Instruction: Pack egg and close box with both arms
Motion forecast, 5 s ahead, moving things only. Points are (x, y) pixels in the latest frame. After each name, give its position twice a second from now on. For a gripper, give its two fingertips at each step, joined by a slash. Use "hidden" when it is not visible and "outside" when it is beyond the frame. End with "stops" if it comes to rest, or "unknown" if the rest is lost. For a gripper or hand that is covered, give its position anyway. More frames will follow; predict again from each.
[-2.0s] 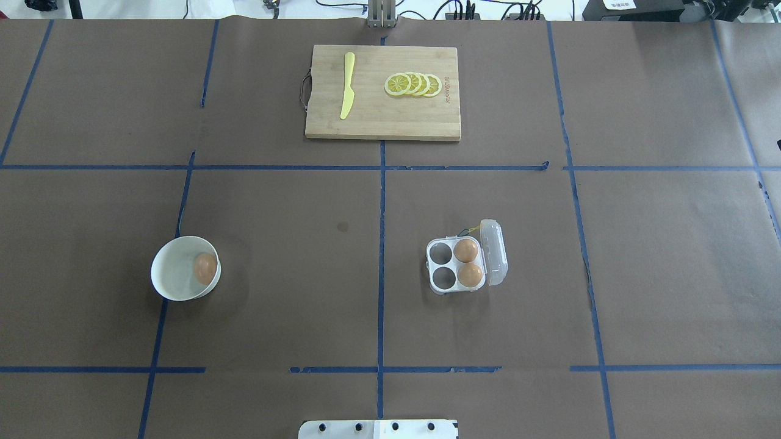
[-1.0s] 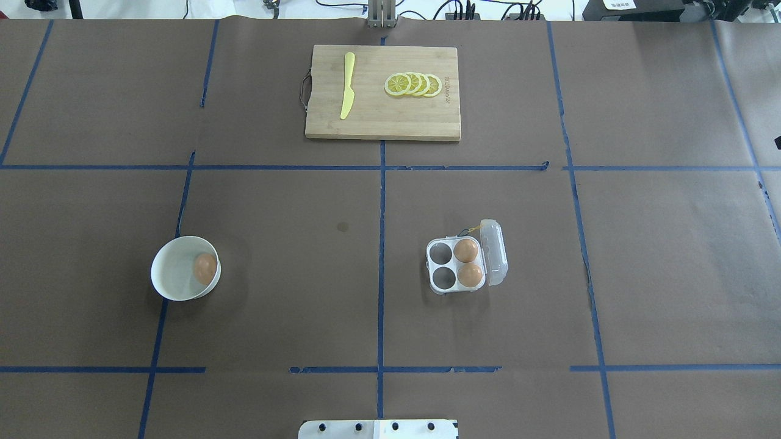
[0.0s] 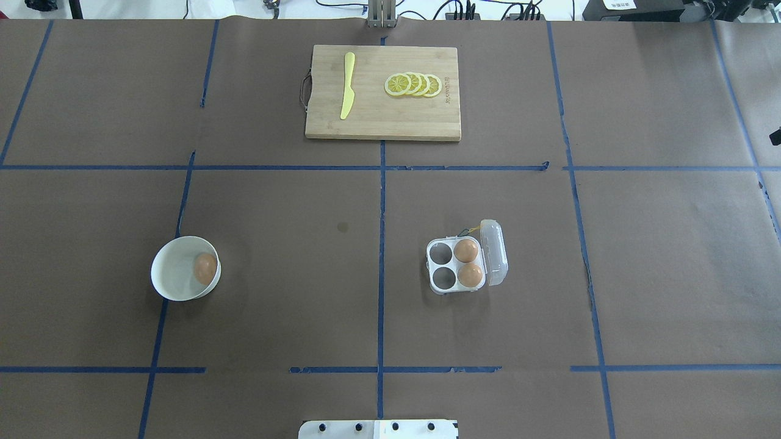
brown egg: (205, 267) (205, 267) (205, 267) (205, 267) (204, 275) (201, 286) (198, 288) stops
robot's left gripper: outside (52, 154)/(88, 158) (152, 242)/(194, 233) (195, 285)/(239, 268) (197, 293)/(240, 277) (184, 299)/(223, 285) (186, 297)/(220, 284) (184, 294)/(216, 282) (174, 292)/(203, 280) stops
robot's right gripper: (767, 147)/outside (762, 139)/outside (753, 142)/outside (749, 146)/outside (749, 147)/outside (749, 148)/outside stops

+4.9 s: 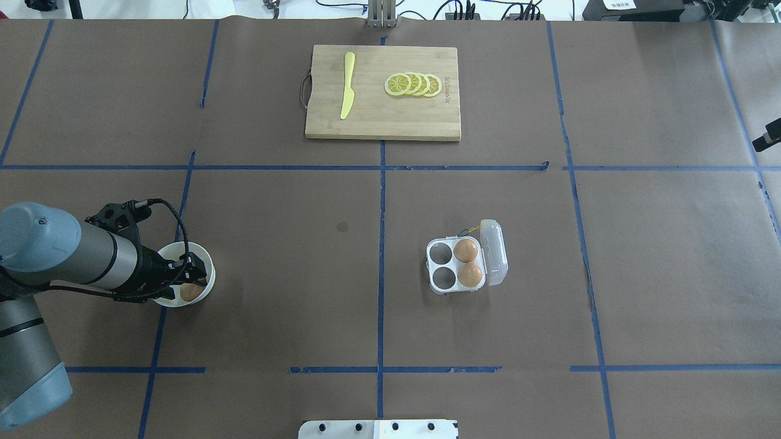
brown egg: (192, 290) (194, 292) (194, 293) (193, 293) (191, 288) (184, 270) (178, 253) (260, 251) (358, 252) (430, 276) (440, 277)
robot's left gripper: (175, 293)/(205, 281) (180, 293)/(209, 281) (182, 292)/(213, 281) (184, 292)/(211, 282) (184, 291)/(210, 282) (182, 287)/(207, 277) (168, 253)/(194, 243) (227, 223)/(254, 213) (344, 246)/(372, 239) (415, 271)/(442, 266) (432, 273)/(459, 269)

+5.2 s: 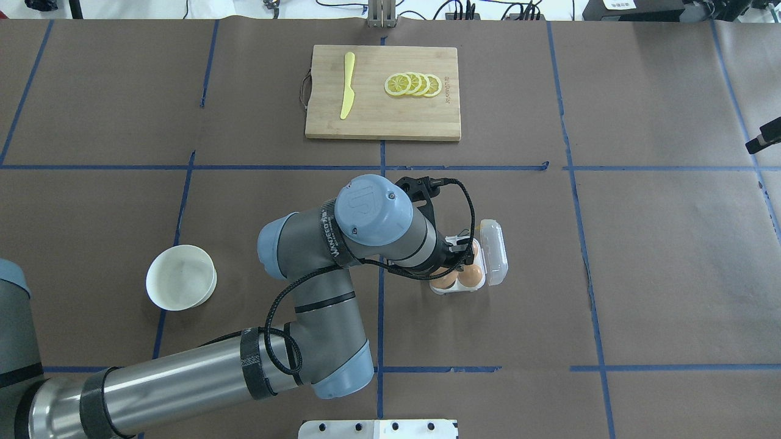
robot's left gripper: (434, 273)/(462, 268) (433, 273)/(466, 268) (427, 265)/(467, 258) (372, 217)/(412, 211) (263, 155)/(304, 156) (196, 128)/(235, 135) (180, 116)/(219, 123) (145, 90)/(185, 99) (20, 43)/(67, 65) outside outside
robot's right gripper: (743, 156)/(780, 155) (743, 157)/(779, 156) (734, 159)/(770, 157) (670, 165)/(707, 168) (592, 200)/(629, 207) (530, 248)/(568, 255) (445, 253)/(487, 265) (462, 194)/(507, 212) (583, 130)/(628, 143) (724, 89)/(768, 96) (771, 94)/outside

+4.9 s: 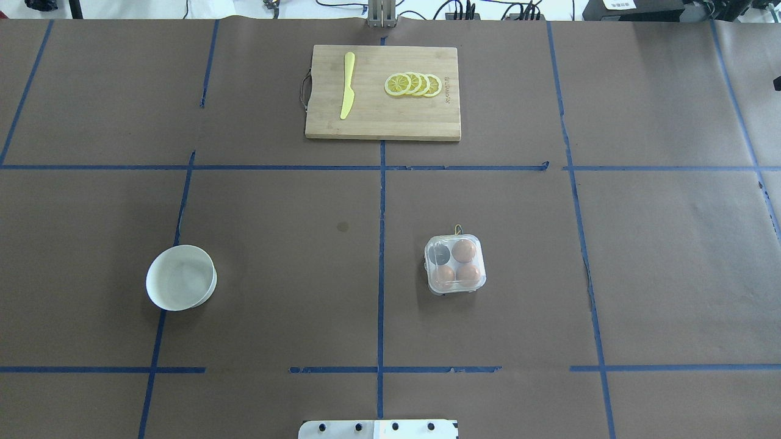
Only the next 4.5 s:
robot's right gripper: (769, 93)/outside outside outside outside outside outside outside outside outside outside

